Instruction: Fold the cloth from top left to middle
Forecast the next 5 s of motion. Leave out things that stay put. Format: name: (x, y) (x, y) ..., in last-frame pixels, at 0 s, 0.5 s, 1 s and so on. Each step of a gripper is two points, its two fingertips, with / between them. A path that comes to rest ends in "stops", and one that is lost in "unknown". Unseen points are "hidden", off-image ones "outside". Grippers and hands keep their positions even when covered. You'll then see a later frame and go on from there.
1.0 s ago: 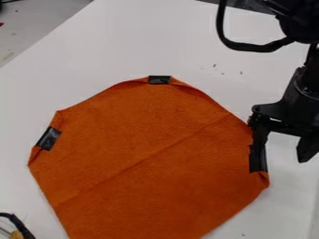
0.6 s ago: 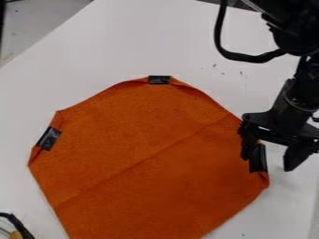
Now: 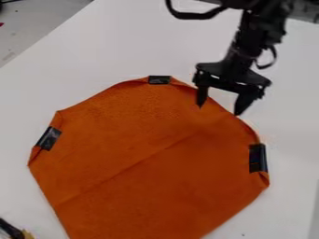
orange cloth: (148, 163) (148, 163) (148, 163) (148, 163) (148, 162) (148, 162) (148, 163) (147, 166) (148, 176) (151, 187) (155, 192)
black robot gripper: (200, 107)/(237, 115) (172, 75)/(205, 83) (157, 68)/(187, 77) (144, 68)/(173, 77) (151, 77)/(172, 83) (164, 80)/(172, 82) (170, 87)/(176, 88) (175, 98)/(180, 99) (175, 131)/(184, 133) (170, 179)/(185, 182) (179, 189)/(214, 196)

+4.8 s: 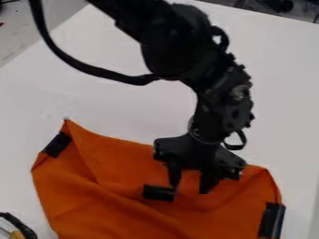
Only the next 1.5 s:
black robot gripper: (174, 187)/(203, 194) (187, 193)/(230, 201) (195, 196)/(245, 205) (195, 196)/(246, 205)

